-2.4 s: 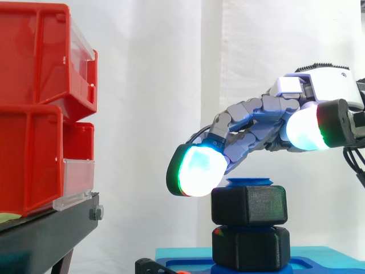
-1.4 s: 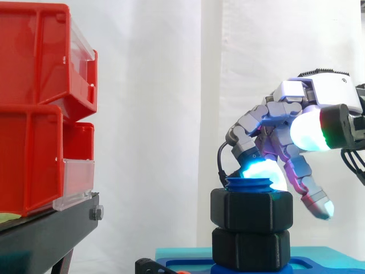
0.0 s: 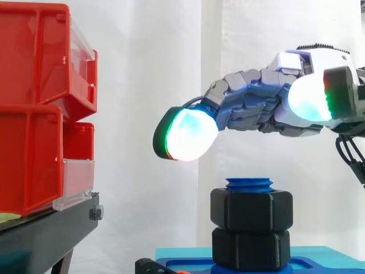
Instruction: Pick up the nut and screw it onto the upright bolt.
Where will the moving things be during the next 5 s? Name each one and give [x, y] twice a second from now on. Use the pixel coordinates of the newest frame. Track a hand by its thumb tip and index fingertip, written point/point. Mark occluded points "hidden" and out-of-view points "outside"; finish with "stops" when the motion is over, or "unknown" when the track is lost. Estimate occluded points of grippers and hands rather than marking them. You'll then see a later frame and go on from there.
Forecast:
black hex nut: [252, 211] [252, 211] [252, 211] [256, 209] [259, 210] [250, 212] stops
five-fingered robot hand: [310, 98]/[176, 157] [303, 155]/[168, 208] [294, 160]/[169, 220] [298, 160]/[188, 229] [297, 137]/[224, 220] [293, 125]/[253, 199] [291, 111]/[221, 185] [290, 106]/[176, 173] [293, 112]/[173, 181] [297, 121]/[181, 194] [300, 125]/[199, 201]

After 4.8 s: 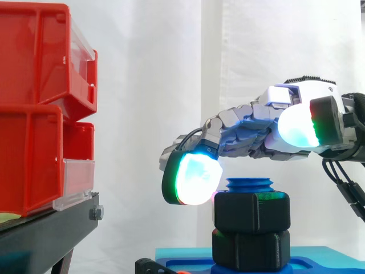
five-fingered robot hand: [300, 126]/[186, 202] [301, 122]/[219, 200] [301, 118]/[253, 197] [295, 89]/[217, 171] [295, 84]/[177, 160] [303, 107]/[176, 186] [310, 123]/[180, 202] [306, 117]/[206, 196] [300, 106]/[238, 184] [294, 93]/[232, 168] [289, 77]/[171, 146]

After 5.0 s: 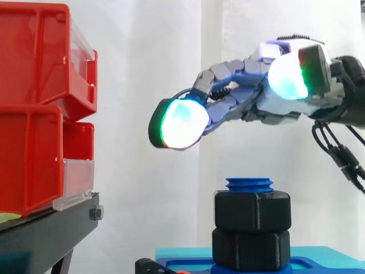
five-fingered robot hand: [289, 77]/[171, 146] [295, 118]/[170, 188] [299, 146]/[177, 218] [300, 148]/[194, 223] [299, 147]/[227, 217] [297, 136]/[231, 201] [295, 109]/[187, 172] [297, 107]/[169, 169] [302, 121]/[169, 182] [300, 135]/[165, 197] [304, 149]/[171, 215]

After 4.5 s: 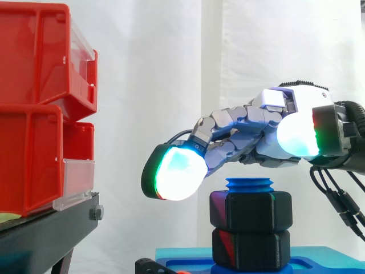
five-fingered robot hand: [300, 135]/[165, 197] [304, 149]/[171, 215] [307, 157]/[176, 224] [309, 156]/[184, 221] [312, 153]/[190, 219] [312, 153]/[191, 219] [312, 155]/[192, 222] [313, 159]/[194, 230] [315, 164]/[196, 238] [317, 176]/[198, 245] [315, 200]/[202, 249]

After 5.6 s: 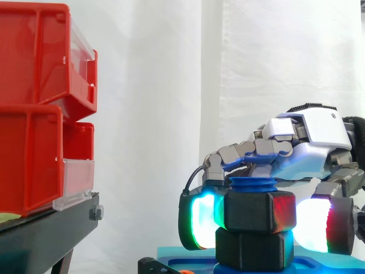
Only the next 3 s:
five-fingered robot hand: [308, 235]/[206, 248] [312, 233]/[203, 248] [316, 226]/[193, 244] [310, 200]/[176, 222] [296, 149]/[177, 170] [295, 109]/[184, 130] outside

